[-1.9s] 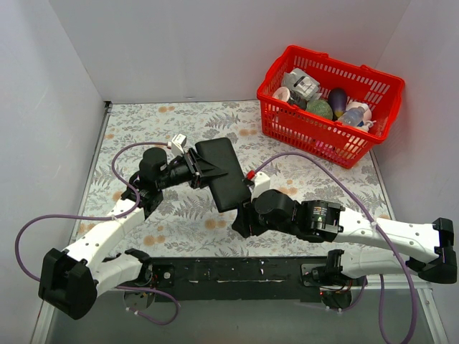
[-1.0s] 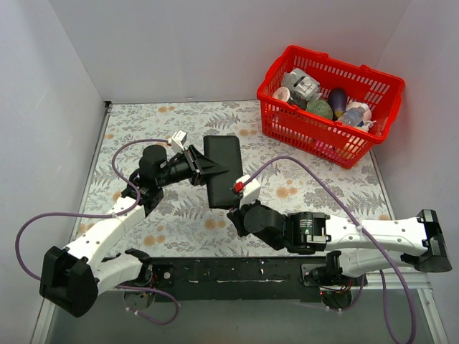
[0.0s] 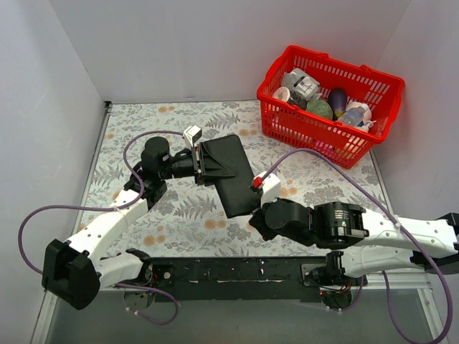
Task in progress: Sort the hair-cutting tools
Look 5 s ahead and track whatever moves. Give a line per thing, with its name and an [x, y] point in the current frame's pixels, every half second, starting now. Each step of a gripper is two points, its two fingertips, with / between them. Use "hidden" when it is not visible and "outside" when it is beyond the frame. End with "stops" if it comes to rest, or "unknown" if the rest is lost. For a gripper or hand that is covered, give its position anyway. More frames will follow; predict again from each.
black zippered tool case: [231, 176] [223, 179] [218, 180] [215, 181] [233, 166] [255, 148] [267, 167] [247, 195] [230, 193] [233, 215] [234, 218]
robot's left gripper: [232, 174]/[233, 172] [224, 178]/[224, 176] [218, 186]/[219, 184] [218, 182]/[218, 180] [216, 183]/[217, 181] [215, 194]/[215, 194] [216, 195]/[216, 195] [216, 187]/[216, 187] [215, 184]/[215, 183] [224, 197]/[224, 197] [236, 217]/[236, 216]
robot's right gripper: [252, 220]/[252, 220] [247, 222]/[247, 222] [232, 232]/[232, 232] [241, 220]/[241, 220] [255, 203]/[255, 203] [282, 182]/[282, 182] [267, 187]/[267, 187] [248, 176]/[248, 176] [247, 210]/[247, 210] [257, 244]/[257, 244] [257, 245]/[257, 245]

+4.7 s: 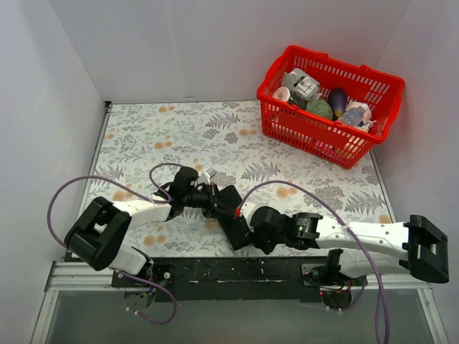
black zippered tool case: [234, 218] [235, 218] [235, 218] [236, 217] [237, 216] [235, 216] [230, 215] [224, 218] [220, 222] [217, 223] [216, 223]
robot's left gripper: [235, 213]/[235, 213] [235, 218]/[235, 218] [235, 219]/[235, 219] [235, 219]/[236, 218] [236, 219]/[236, 219] [233, 223]/[234, 223] [219, 232]/[219, 231] [210, 233]/[211, 232] [195, 210]/[196, 210] [201, 219]/[202, 218] [201, 223]/[202, 223]
robot's right gripper: [255, 244]/[255, 244] [261, 244]/[261, 244] [262, 243]/[262, 243] [271, 231]/[271, 231] [273, 222]/[273, 222] [271, 215]/[271, 215] [267, 215]/[267, 215] [240, 256]/[240, 256] [224, 258]/[235, 239] [257, 226]/[262, 223] [234, 221]/[237, 219]

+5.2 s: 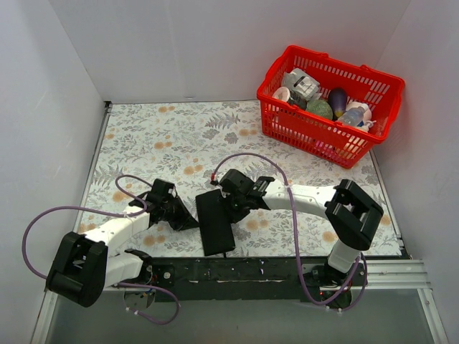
black zippered tool case: [215, 223] [217, 229] [218, 234] [217, 235] [215, 234] [212, 232] [210, 232] [205, 229] [197, 224] [211, 215] [222, 208]
robot's right gripper: [229, 221]/[232, 219] [200, 226]/[204, 220] [195, 233]/[204, 224] [237, 229]/[249, 221] [239, 238]/[249, 232] [231, 232]/[240, 226] [229, 234]/[237, 228] [225, 233]/[234, 227] [206, 220]/[215, 213] [180, 196]/[190, 190] [190, 195]/[200, 188]

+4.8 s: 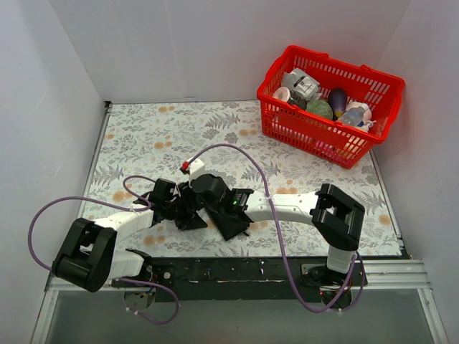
black zippered tool case: [222, 208] [222, 208] [222, 208] [222, 208] [222, 208] [218, 211] [217, 213] [213, 218] stops
robot's left gripper: [206, 225]/[207, 225] [207, 226]/[207, 225] [207, 226]/[207, 226] [207, 224]/[208, 224] [207, 224]/[208, 224] [207, 225]/[208, 224] [202, 203]/[203, 202] [203, 211]/[204, 210] [207, 219]/[207, 218] [200, 218]/[201, 217] [200, 218]/[200, 217]
robot's right gripper: [181, 198]/[191, 191] [235, 173]/[242, 171] [238, 190]/[238, 190] [233, 199]/[233, 199] [225, 196]/[225, 196] [208, 214]/[210, 212] [209, 221]/[225, 209] [208, 225]/[225, 211] [212, 223]/[230, 209] [237, 230]/[255, 213] [233, 231]/[247, 213]

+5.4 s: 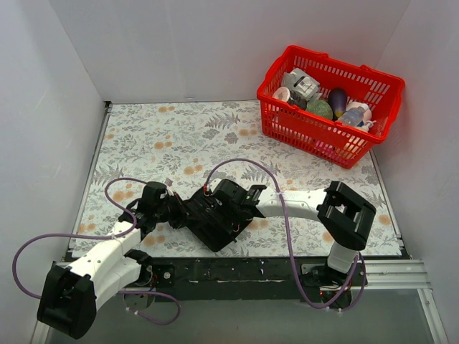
black zippered tool case: [217, 218] [215, 218] [212, 219] [211, 221] [210, 223] [211, 230] [213, 234] stops
silver hair scissors: [229, 220] [230, 220] [231, 221] [230, 224] [229, 226] [231, 234] [238, 246] [238, 248] [232, 244] stops
robot's right gripper: [226, 226]/[240, 210] [231, 221]/[235, 217] [230, 221]/[234, 217] [227, 226]/[233, 222] [225, 230]/[234, 223] [233, 233]/[233, 233] [245, 245]/[245, 245] [245, 251]/[245, 251] [233, 241]/[233, 241] [235, 240]/[235, 240] [237, 243]/[237, 243]

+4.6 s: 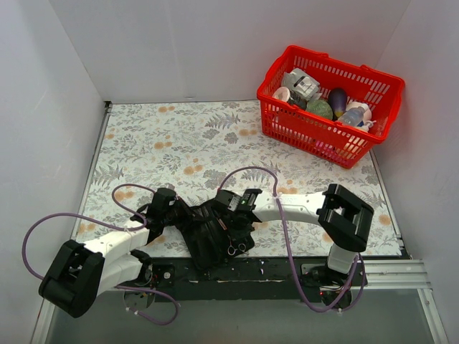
silver hair scissors: [232, 242] [232, 243] [233, 245] [232, 244] [231, 240] [229, 236] [234, 233] stops
robot's right gripper: [236, 241]/[236, 241] [236, 243]/[236, 243] [238, 246]/[238, 246] [236, 246]/[236, 246] [236, 240]/[236, 240] [232, 234]/[232, 234] [217, 229]/[239, 221] [232, 218]/[255, 209] [249, 238]/[256, 235] [239, 235]/[245, 233] [237, 241]/[244, 237]

